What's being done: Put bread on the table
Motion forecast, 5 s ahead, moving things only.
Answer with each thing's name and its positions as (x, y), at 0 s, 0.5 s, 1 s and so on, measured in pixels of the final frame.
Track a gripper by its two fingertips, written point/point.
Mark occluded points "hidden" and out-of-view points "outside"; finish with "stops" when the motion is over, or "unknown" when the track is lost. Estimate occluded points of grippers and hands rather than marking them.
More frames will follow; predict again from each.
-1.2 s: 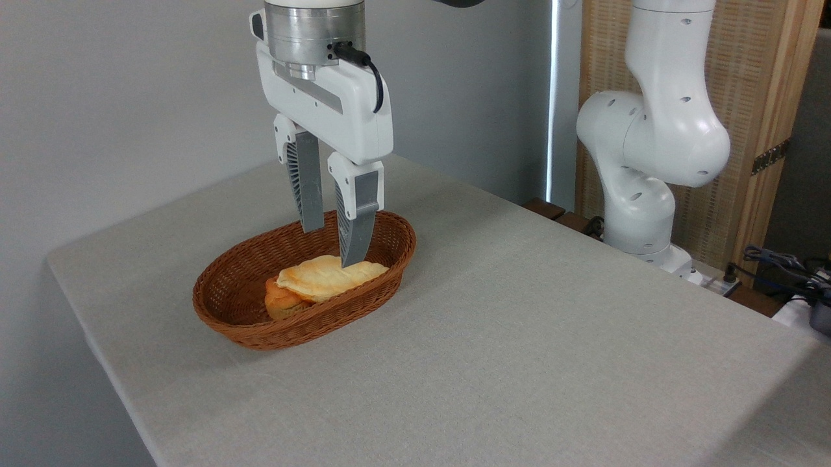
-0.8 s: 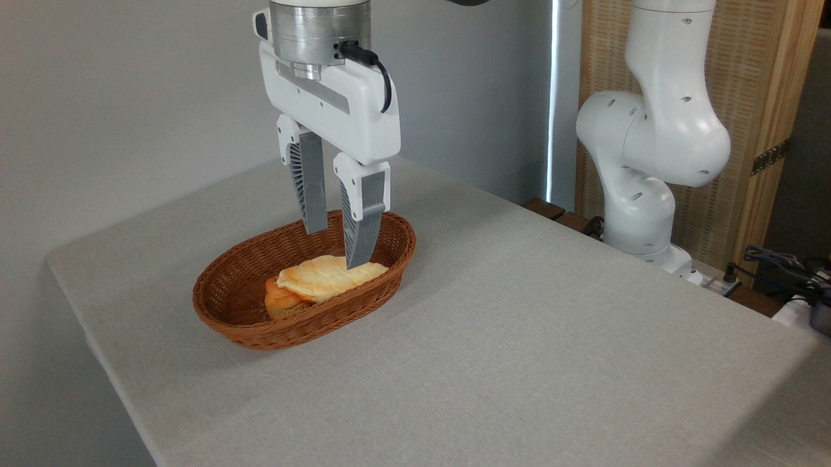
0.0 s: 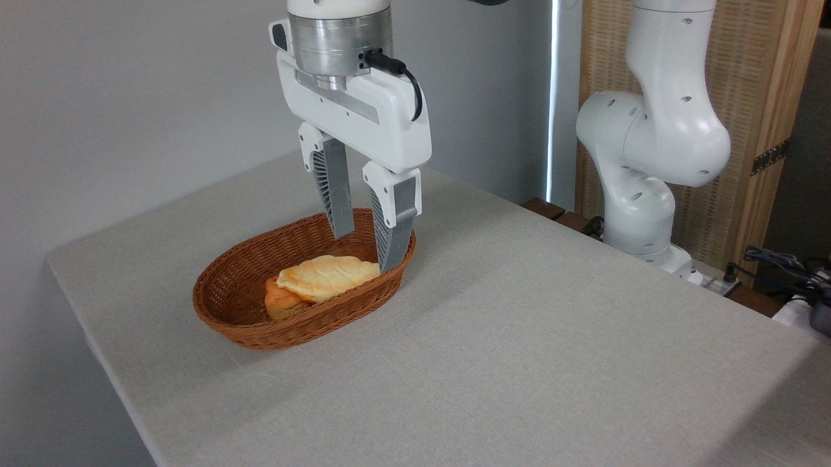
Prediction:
robot gripper: (343, 236)/(388, 271) (347, 238)/(387, 274) (332, 250)/(361, 286) (313, 252)/(339, 291) (303, 242)/(333, 284) (305, 244)/(334, 284) (312, 254)/(339, 292) (318, 263)/(340, 294) (323, 268)/(338, 290) (330, 263)/(344, 282) (332, 261)/(343, 277)

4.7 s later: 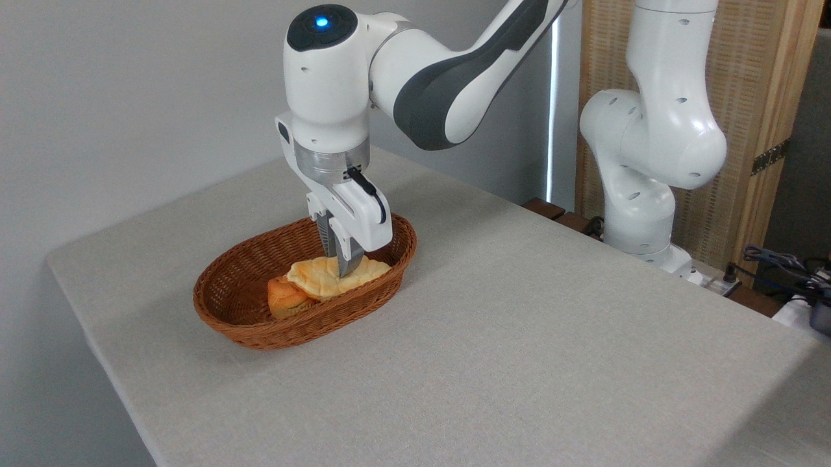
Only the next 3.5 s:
long pale bread: (336, 278) (336, 278) (335, 276) (328, 228) (367, 266) (374, 363) (338, 361) (338, 359)
robot gripper: (332, 261)/(344, 278) (332, 261)/(343, 276) (331, 259)/(341, 274) (321, 206)/(328, 219) (355, 239)/(367, 253) (375, 257)/(404, 278) (366, 249)/(410, 279) (349, 235)/(393, 266)

